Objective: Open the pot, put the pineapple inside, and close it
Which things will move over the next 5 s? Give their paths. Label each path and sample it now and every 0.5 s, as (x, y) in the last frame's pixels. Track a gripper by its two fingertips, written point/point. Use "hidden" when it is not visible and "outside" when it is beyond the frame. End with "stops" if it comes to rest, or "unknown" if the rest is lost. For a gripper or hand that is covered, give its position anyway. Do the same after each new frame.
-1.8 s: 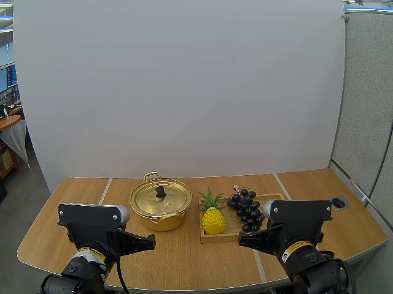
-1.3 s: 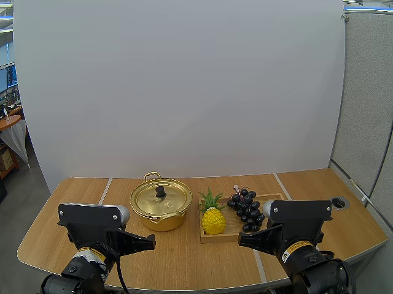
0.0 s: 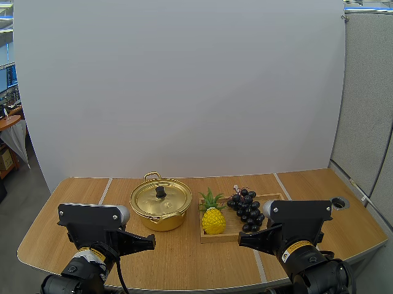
robot's left gripper: (123, 219)/(123, 219) (107, 165)/(107, 165) (109, 178)/(109, 178) (118, 164)/(118, 164) (111, 165)/(130, 166) (120, 170)/(147, 185) (138, 164)/(159, 178) (155, 174)/(173, 185) (157, 178)/(175, 189) (154, 184)/(171, 195) (159, 190)/(166, 194)
robot's right gripper: (274, 227)/(274, 227) (285, 174)/(285, 174) (275, 171)/(275, 171) (257, 197)/(257, 197) (243, 210)/(263, 209) (235, 214)/(269, 212) (232, 213)/(266, 212) stops

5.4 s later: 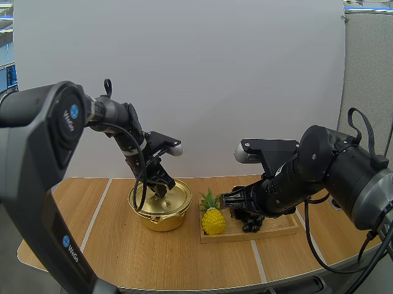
yellow toy pineapple: (212, 214) (212, 214) (212, 214) (212, 214) (212, 214) (212, 214) (212, 214) (212, 214) (212, 214) (211, 208) (204, 199)
robot's left gripper: (159, 188)/(165, 191) (151, 95)/(159, 100) outside outside stops
robot's right gripper: (232, 213)/(266, 212) (232, 213)/(266, 212) (229, 212)/(263, 212) (223, 211)/(255, 213) (201, 207)/(232, 208) (201, 215)/(230, 213) (198, 213)/(226, 214) (197, 216)/(225, 216) (199, 225)/(226, 225) (200, 224)/(224, 224) (190, 183)/(214, 183)

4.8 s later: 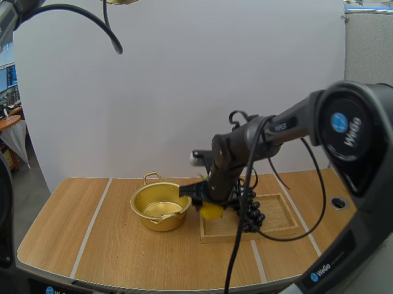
yellow toy pineapple: (210, 198) (194, 200) (178, 201) (166, 203) (165, 205) stops
robot's right gripper: (198, 204)/(222, 205) (163, 184)/(188, 181) (154, 201)/(177, 196) (156, 210)/(178, 205) (155, 213)/(180, 208) (153, 184)/(180, 180) (172, 180)/(204, 174) (204, 180)/(206, 180) (207, 183)/(207, 183) stops

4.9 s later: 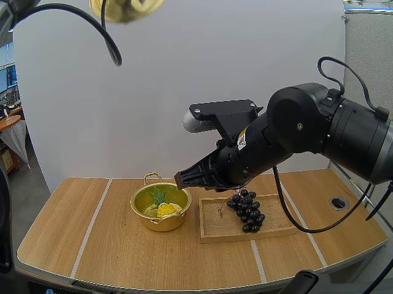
gold pot lid with black knob: (127, 1) (138, 62) (149, 123) (160, 184) (162, 192) (158, 195) (161, 196) stops
robot's left gripper: outside (134, 64)/(142, 70) (148, 140)/(154, 146) (161, 174)/(166, 179) (163, 184)/(168, 189) (158, 186)/(162, 191) (162, 189)/(167, 193) (162, 190)/(167, 195) (161, 176)/(173, 188) (151, 73)/(169, 90) (133, 12)/(160, 34)

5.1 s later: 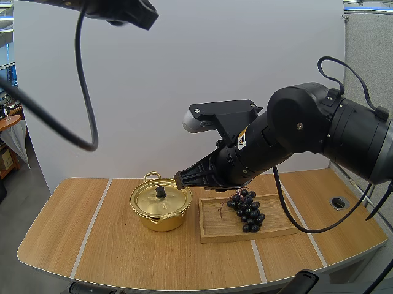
robot's left gripper: (133, 6)/(153, 20) (137, 40)/(137, 40) (126, 87)/(126, 87) (102, 90)/(102, 90) (97, 111)/(97, 111) (101, 118)/(101, 118) (111, 174)/(111, 174) (118, 197)/(118, 197) (117, 216)/(117, 216) stops
robot's right gripper: (207, 183)/(207, 183) (210, 172)/(210, 172) (261, 121)/(261, 121) (321, 86)/(321, 86) (331, 94)/(331, 94) (291, 146)/(291, 146) (278, 188)/(278, 188) (274, 213)/(274, 213) (269, 225)/(269, 225) stops

